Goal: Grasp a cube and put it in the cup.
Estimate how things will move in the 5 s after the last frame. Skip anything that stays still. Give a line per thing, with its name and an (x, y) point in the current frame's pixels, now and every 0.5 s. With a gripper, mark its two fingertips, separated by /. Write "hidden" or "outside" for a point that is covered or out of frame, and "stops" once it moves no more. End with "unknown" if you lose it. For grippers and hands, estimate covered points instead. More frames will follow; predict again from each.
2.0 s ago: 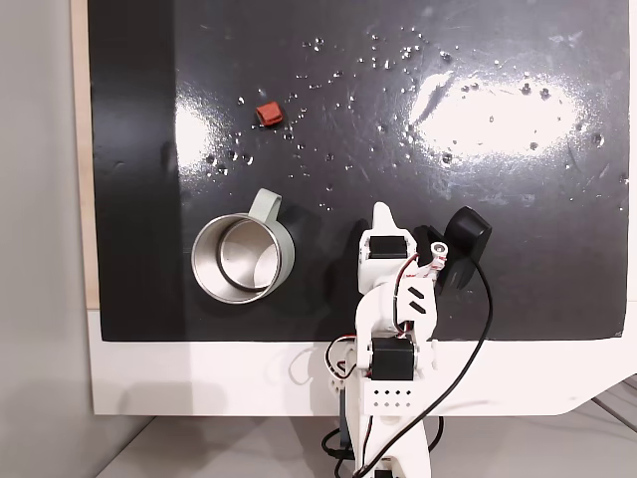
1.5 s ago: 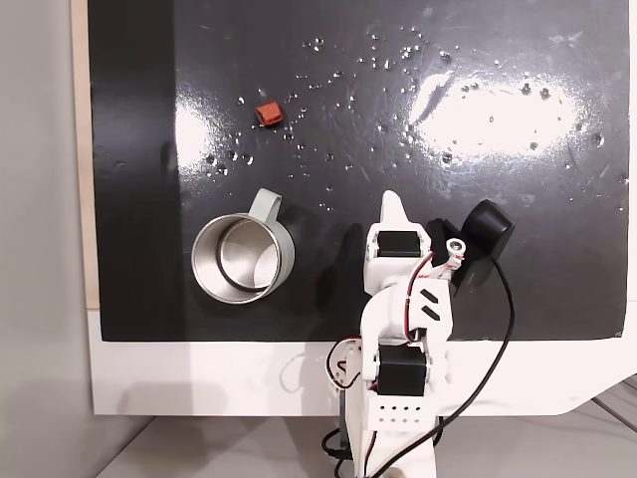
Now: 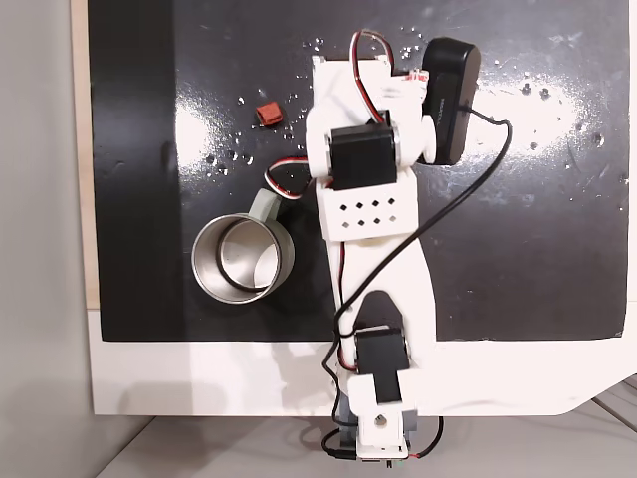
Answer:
gripper: (334, 87)/(334, 87) (285, 90)/(285, 90) (262, 96)/(262, 96) (254, 101)/(254, 101) (255, 105)/(255, 104) (271, 114)/(267, 75) (273, 121)/(268, 81) (278, 130)/(274, 92) (281, 133)/(276, 98) (277, 137)/(271, 104) (277, 138)/(273, 118)

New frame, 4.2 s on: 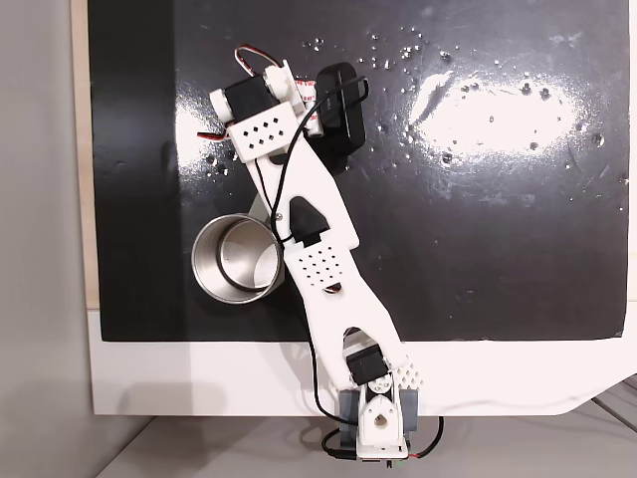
gripper: (279, 136)/(274, 102) (277, 138)/(271, 107) (277, 138)/(274, 125) (275, 135)/(272, 123) (255, 118)/(251, 103) (246, 111)/(241, 95) (230, 155)/(222, 139) (217, 231)/(205, 220) (249, 253)/(237, 244) (255, 257)/(243, 248) (253, 259)/(221, 236)

